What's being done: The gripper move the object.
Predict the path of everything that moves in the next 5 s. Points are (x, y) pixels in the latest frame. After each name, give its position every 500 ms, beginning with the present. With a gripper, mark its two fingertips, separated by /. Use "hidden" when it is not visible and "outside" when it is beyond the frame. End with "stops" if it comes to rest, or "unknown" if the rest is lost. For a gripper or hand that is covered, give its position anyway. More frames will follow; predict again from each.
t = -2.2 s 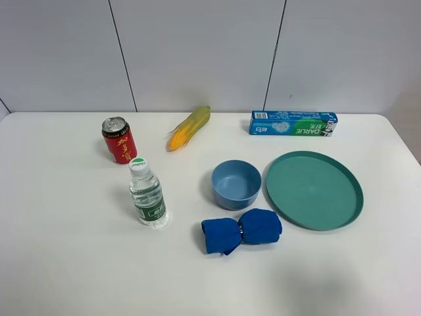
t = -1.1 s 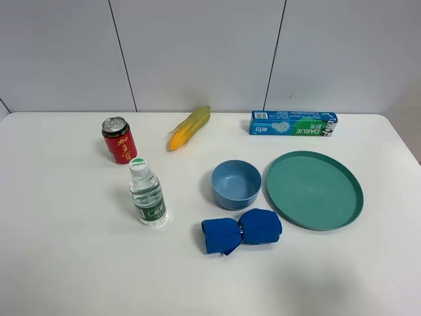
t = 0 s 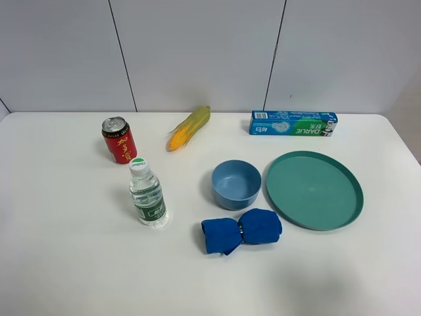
black robot gripper: outside outside (54, 117)/(1, 109) (86, 123)/(36, 112) (119, 130)/(71, 115) (116, 148)/(69, 132) (127, 156)/(83, 133) (132, 161)/(89, 135) (141, 174)/(102, 147) (150, 186)/(114, 160) (159, 199)/(127, 173)

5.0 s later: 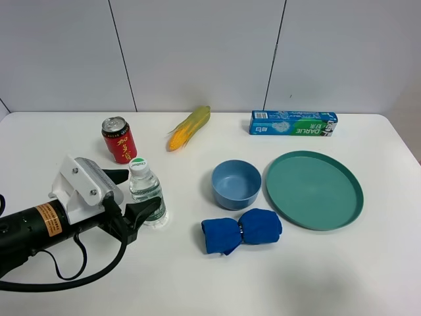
clear water bottle with green label: (147, 194) (147, 194) (147, 194) (148, 190) (149, 184) (150, 178) (163, 156) (186, 119) (205, 91) (210, 107) (214, 123)
black robot gripper: (160, 200)/(128, 174) (167, 184)/(134, 162) (172, 181)/(140, 158) (171, 178)/(141, 157) (169, 171)/(142, 153) (166, 164)/(142, 150) (179, 141)/(156, 130) (203, 105)/(180, 97) (223, 77)/(200, 71) (226, 93)/(204, 88) (229, 110)/(208, 104)

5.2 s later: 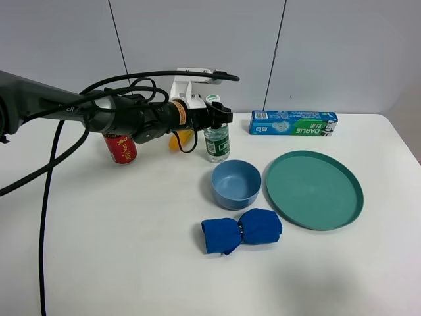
black robot gripper: (230, 117)/(210, 111) (230, 116)/(210, 110) (238, 103)/(212, 98) (226, 65)/(198, 60) (207, 21)/(179, 16) outside outside outside outside outside outside

